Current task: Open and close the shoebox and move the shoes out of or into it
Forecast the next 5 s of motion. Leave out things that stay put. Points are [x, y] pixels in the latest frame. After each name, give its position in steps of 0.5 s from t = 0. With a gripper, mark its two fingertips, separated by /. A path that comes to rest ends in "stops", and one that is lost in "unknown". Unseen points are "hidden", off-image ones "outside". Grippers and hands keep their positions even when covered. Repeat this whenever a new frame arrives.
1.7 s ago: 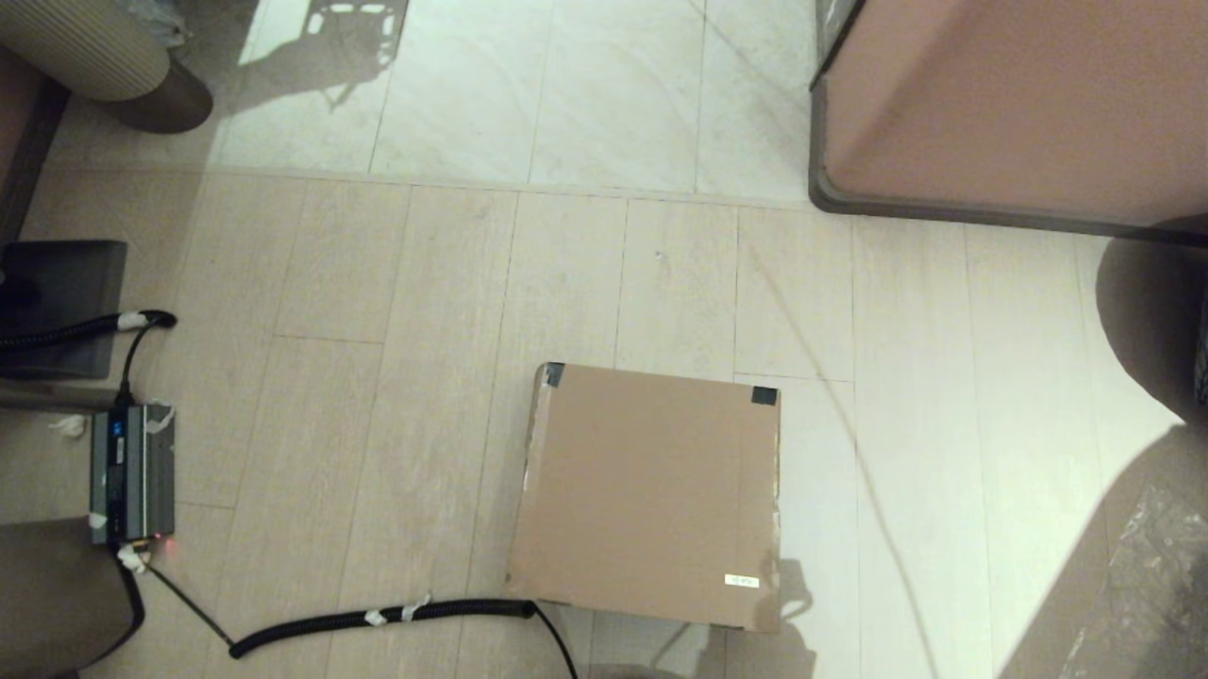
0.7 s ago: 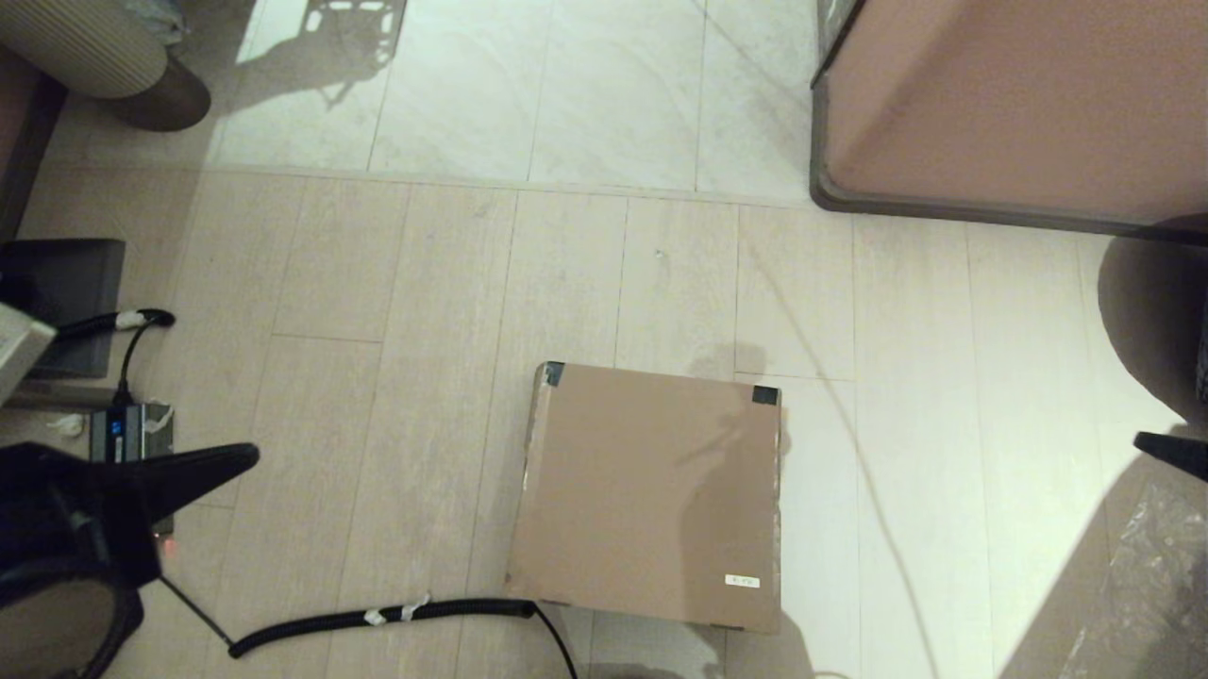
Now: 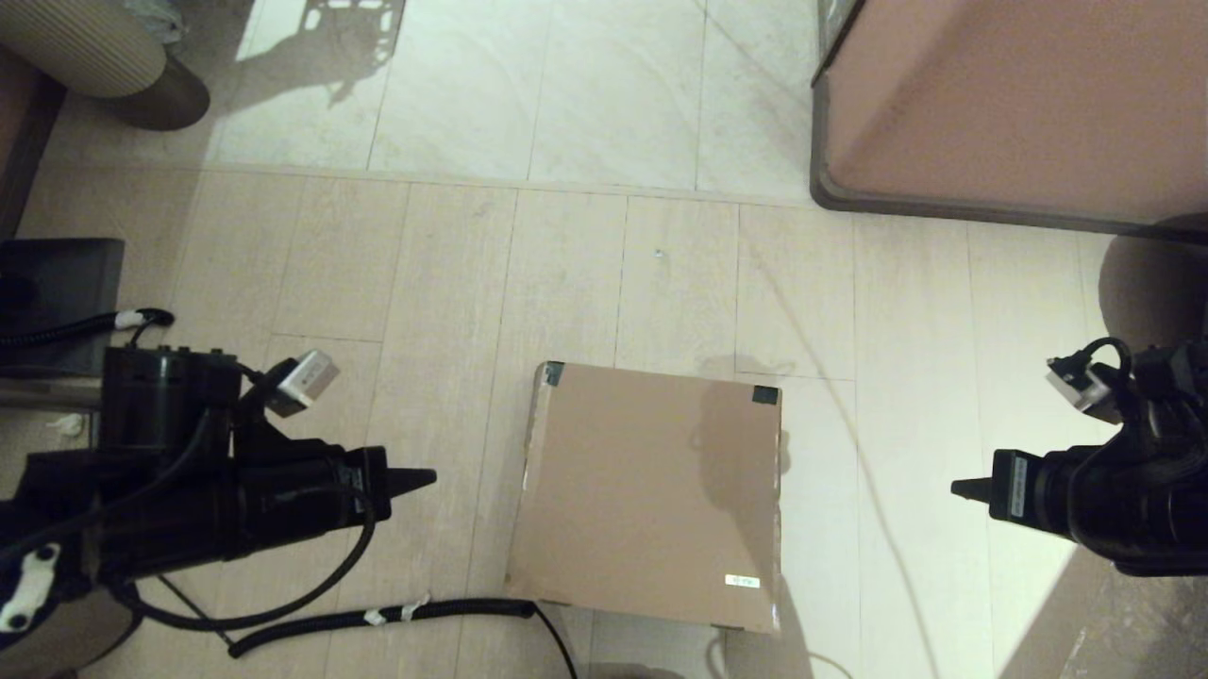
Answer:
brown cardboard shoebox: [647, 494] [647, 494] [647, 494] [647, 494] [647, 494] [647, 494] [647, 494] [652, 496] [661, 498] [672, 503] [682, 509]
robot's left gripper: [419, 482]/[422, 482] [433, 510]/[435, 510] [442, 525]/[444, 525] [457, 516]/[459, 515] [478, 510]/[480, 510] [491, 506]/[493, 505] [510, 504]/[511, 504] [524, 516]/[526, 515] [532, 520]/[534, 519] [532, 511]/[534, 510] [534, 490]/[537, 489]
robot's right gripper: [950, 481]/[953, 482] [908, 513]/[911, 513] [875, 508]/[877, 509] [859, 520]/[861, 521] [826, 504]/[829, 505] [792, 518]/[794, 518] [787, 533]/[789, 534] [776, 541]/[778, 542] [781, 542]/[783, 542] [799, 540]/[802, 540] [810, 536]/[812, 537]

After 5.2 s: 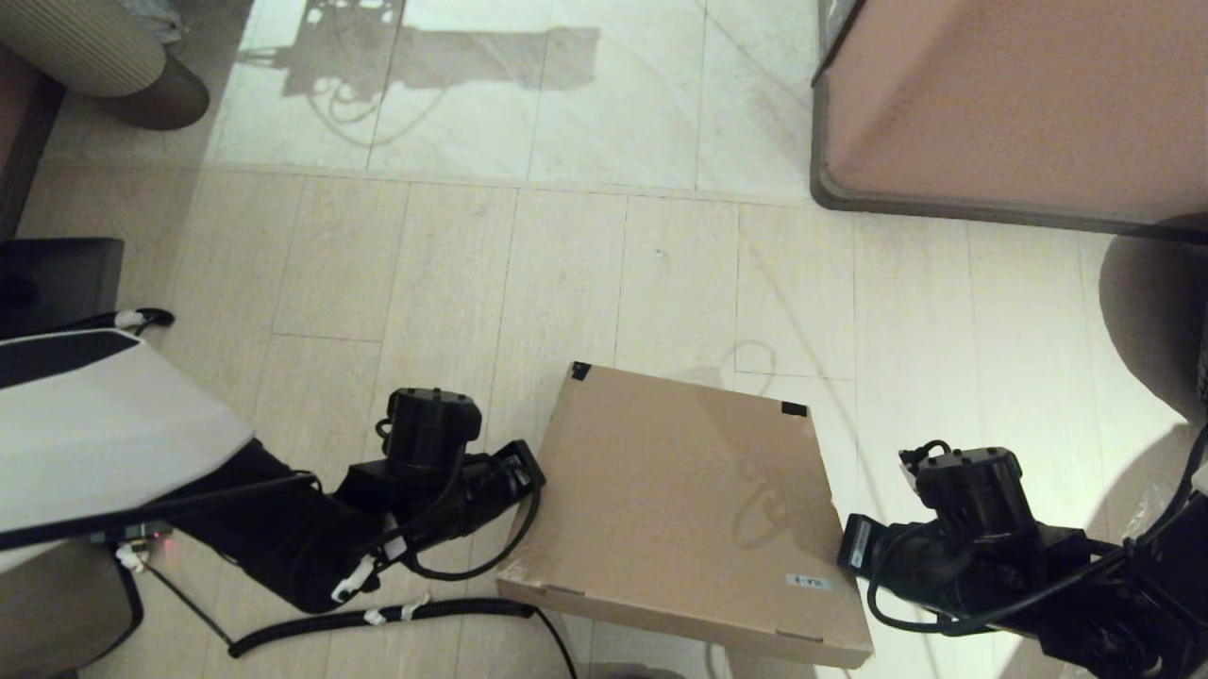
brown cardboard shoebox: [685, 511] [686, 516] [682, 514] [680, 509] [683, 496] [686, 483] [687, 476] stops
robot's left gripper: [538, 484]/[540, 483] [539, 473]/[541, 471] [536, 465]/[538, 464] [533, 454]/[535, 453] [540, 428]/[541, 427] [540, 428]/[542, 427] [540, 421]/[541, 420] [542, 405]/[544, 403] [536, 391]/[538, 389] [535, 387]/[537, 385] [520, 379]/[521, 377]
robot's right gripper: [816, 546]/[818, 547] [818, 556]/[820, 558] [816, 555]/[818, 557] [813, 555]/[815, 557] [811, 541]/[813, 544] [822, 518]/[824, 520] [819, 504]/[820, 507] [819, 495]/[820, 499] [830, 516]/[831, 519] [836, 522]/[837, 526] [831, 506]/[831, 510]

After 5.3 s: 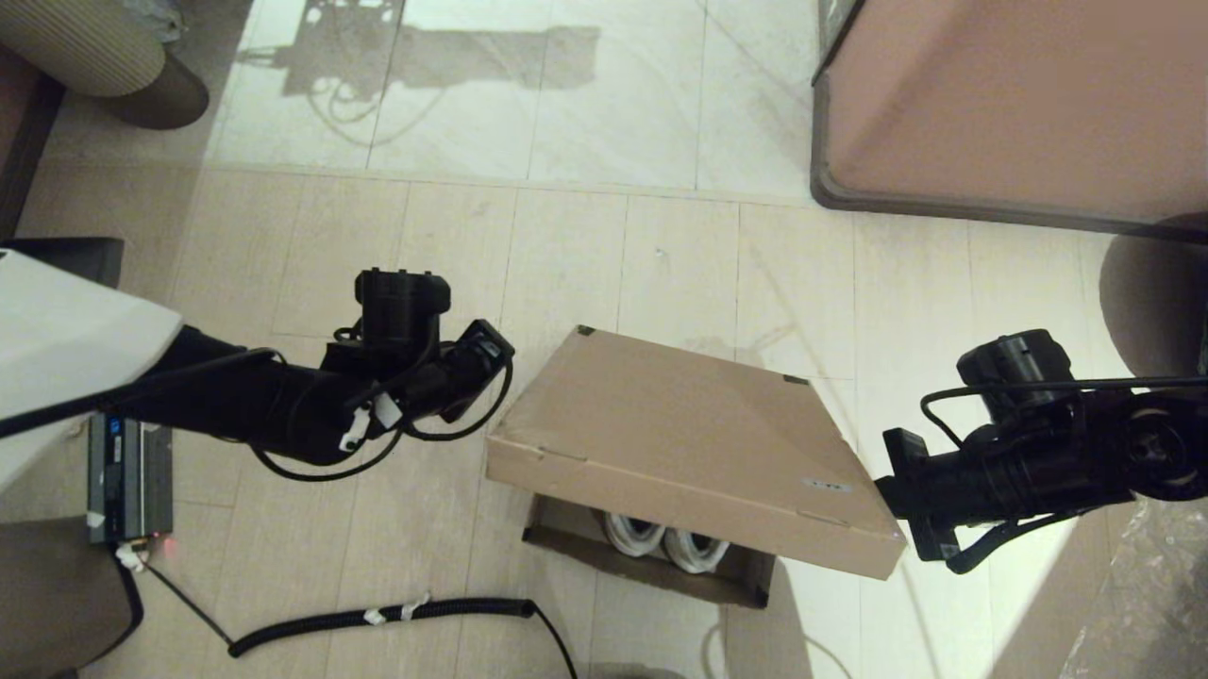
robot's left gripper: [500, 368]/[502, 367] [462, 364]/[464, 363] [467, 373]/[469, 371] [524, 408]/[526, 407] [528, 421]/[530, 420] [529, 451]/[531, 450] [550, 486]/[552, 485] [552, 489]/[554, 488] [551, 490]/[553, 489] [550, 476]/[551, 474] [551, 444]/[553, 442]
robot's right gripper: [826, 501]/[826, 504] [833, 477]/[833, 480] [867, 425]/[867, 428] [871, 449]/[871, 452] [848, 509]/[850, 512] [805, 509]/[808, 511] [805, 518]/[807, 520] [811, 535]/[813, 537] [792, 533]/[793, 534] [801, 528]/[802, 530] [815, 514]/[816, 517]

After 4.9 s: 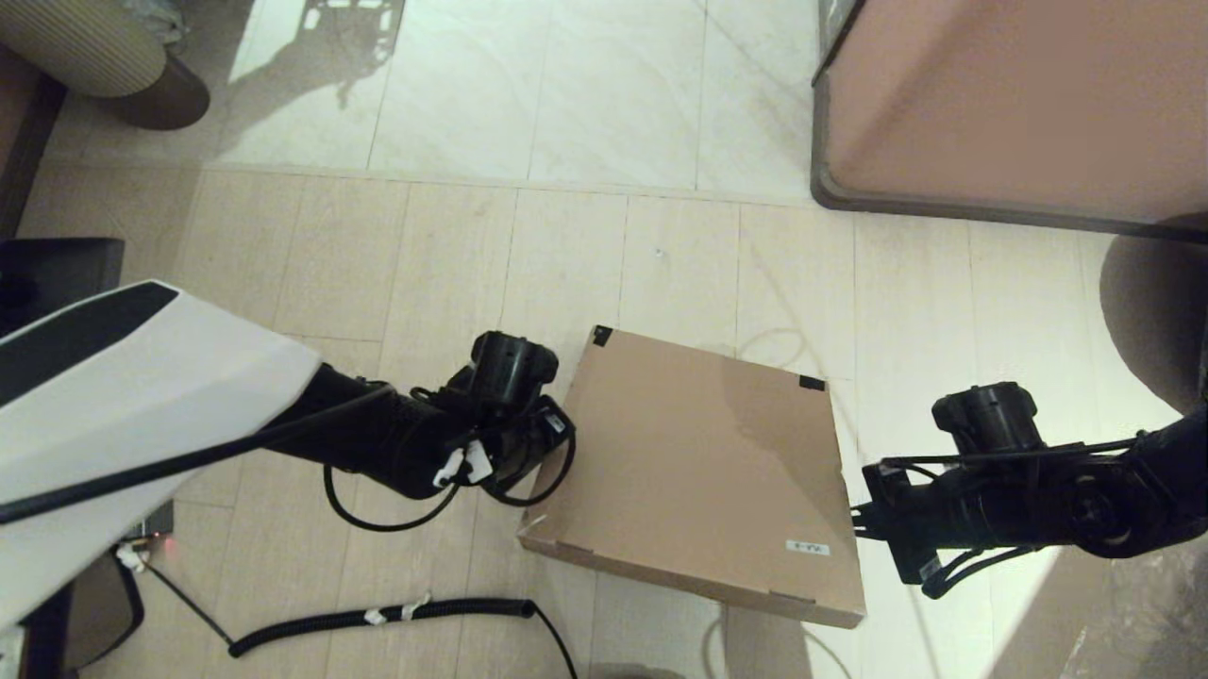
brown cardboard shoebox: [695, 475] [696, 465] [685, 455] [682, 449] [679, 444] [681, 437] [686, 416] [685, 388] [678, 368] stops
robot's left gripper: [551, 449]/[553, 447] [550, 427]/[552, 425] [525, 411]/[527, 409] [486, 402]/[487, 400] [478, 422]/[480, 420] [469, 413]/[470, 411] [474, 405]/[474, 403] [474, 411]/[474, 408] [472, 424]/[472, 421] [493, 473]/[495, 471] [512, 500]/[514, 499]
robot's right gripper: [814, 516]/[815, 519] [820, 504]/[820, 507] [818, 494]/[818, 497] [816, 495]/[817, 499] [813, 473]/[813, 476] [813, 438]/[813, 441] [809, 409]/[809, 412] [825, 359]/[825, 361] [827, 330]/[826, 333] [832, 436]/[833, 439] [797, 432]/[799, 433]

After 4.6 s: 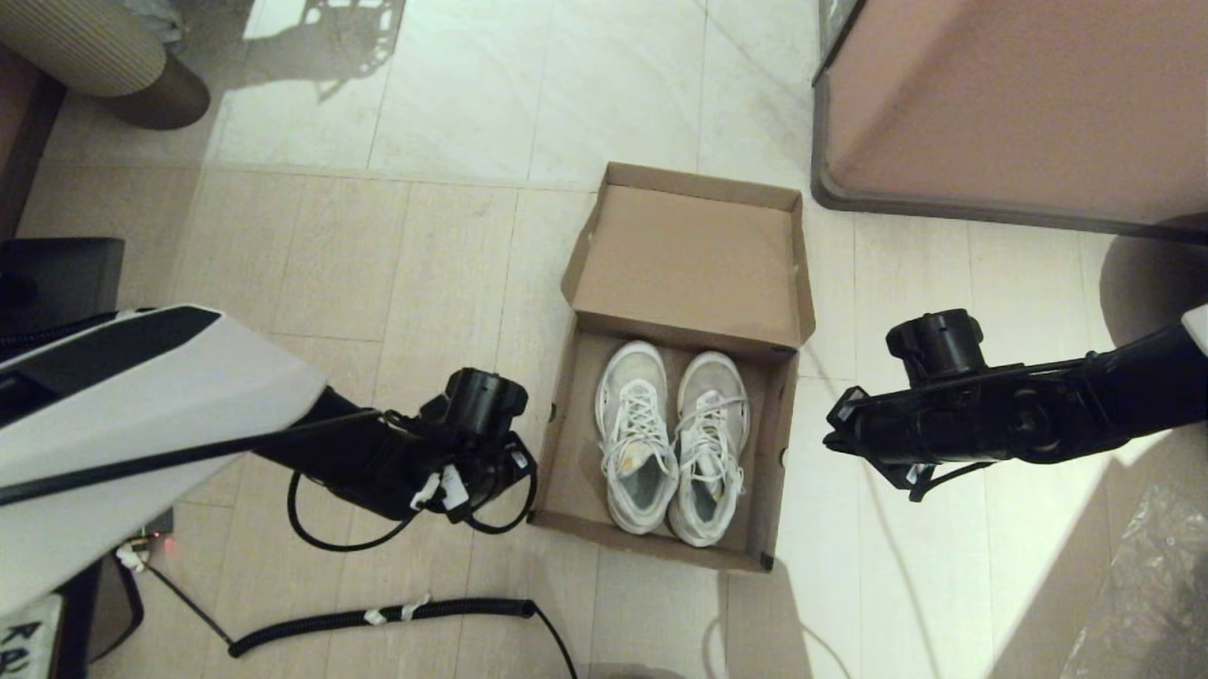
brown cardboard shoebox: [676, 366] [676, 366] [680, 366] [685, 366] [689, 366] [689, 366] [689, 366] [689, 363] [689, 353] [689, 344] [689, 343]
white sneaker: [636, 438] [636, 438] [643, 439] [651, 440] [657, 441] [656, 442] [655, 443] [656, 439] [658, 425] [660, 412] [751, 395]
white sneaker: [710, 449] [710, 449] [718, 446] [726, 443] [732, 441] [731, 441] [728, 441] [729, 437] [735, 425] [741, 412] [844, 403]
robot's left gripper: [497, 479]/[499, 478] [519, 500]/[521, 499] [556, 519]/[558, 518] [509, 520]/[511, 519] [453, 507]/[455, 506] [417, 528]/[419, 526] [413, 526]/[415, 524] [408, 525]/[410, 523] [383, 525]/[386, 523] [358, 545]/[360, 543] [335, 565]/[338, 563]
robot's right gripper: [826, 437]/[827, 439] [792, 429]/[794, 430] [787, 452]/[789, 453] [759, 482]/[770, 486] [697, 506]/[749, 507] [666, 482]/[727, 482] [660, 473]/[712, 472] [680, 466]/[701, 465] [692, 432]/[705, 432] [701, 415]/[716, 415] [756, 404]/[774, 405]

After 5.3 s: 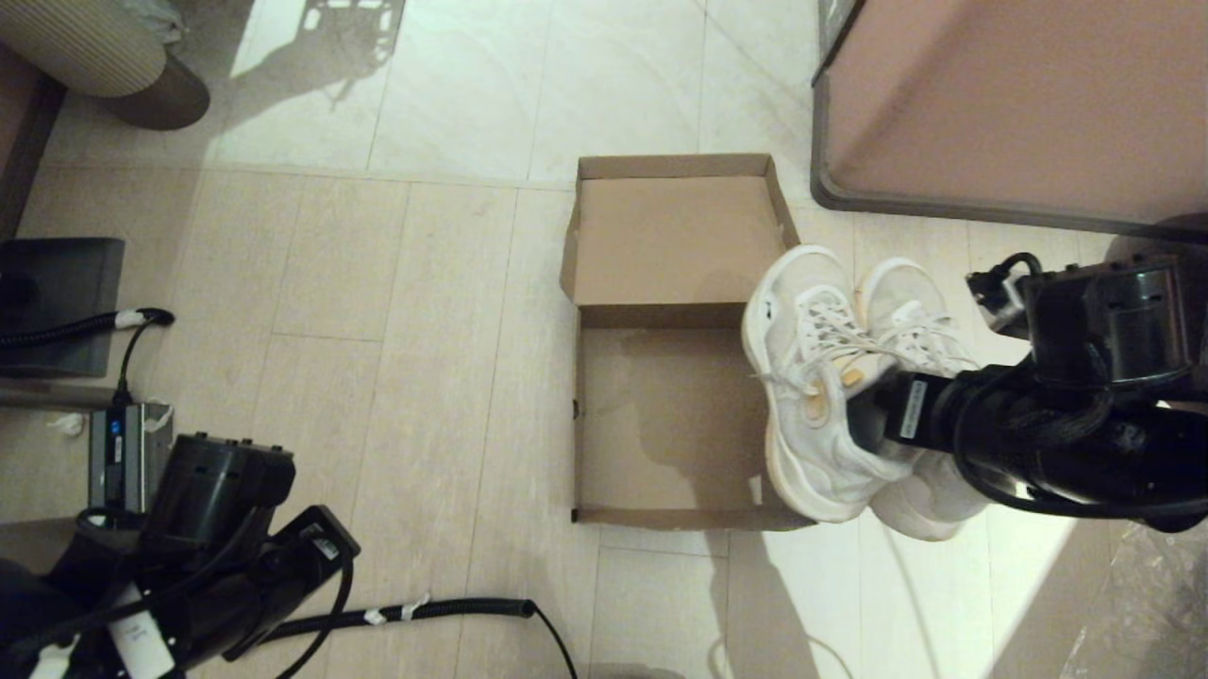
white sneaker: [815, 383] [974, 384] [1072, 391] [1062, 399] [1049, 392] [1047, 401] [1042, 407] [1034, 410] stops
white sneaker: [917, 398] [1079, 416] [1151, 453] [1106, 479] [1064, 467] [1056, 473] [1051, 482] [1043, 490] [1036, 495] stops
robot's left gripper: [318, 563]/[321, 561] [317, 561]/[319, 558] [319, 565]/[322, 562] [314, 587]/[317, 585] [316, 574]/[319, 571] [318, 580]/[321, 578] [314, 583]/[317, 581] [302, 599]/[305, 597] [287, 601]/[291, 599] [285, 597]/[288, 594] [297, 584]/[300, 581]
robot's right gripper: [872, 392]/[890, 396] [1039, 397]/[1060, 405] [1148, 431]/[1166, 444] [1089, 431]/[1099, 444] [1061, 415]/[1064, 429] [1069, 433]/[1071, 446] [1070, 440]/[1072, 453] [1064, 438]/[1070, 463] [1052, 428]/[1068, 482] [1056, 397]/[1082, 466] [990, 383]/[1052, 450]

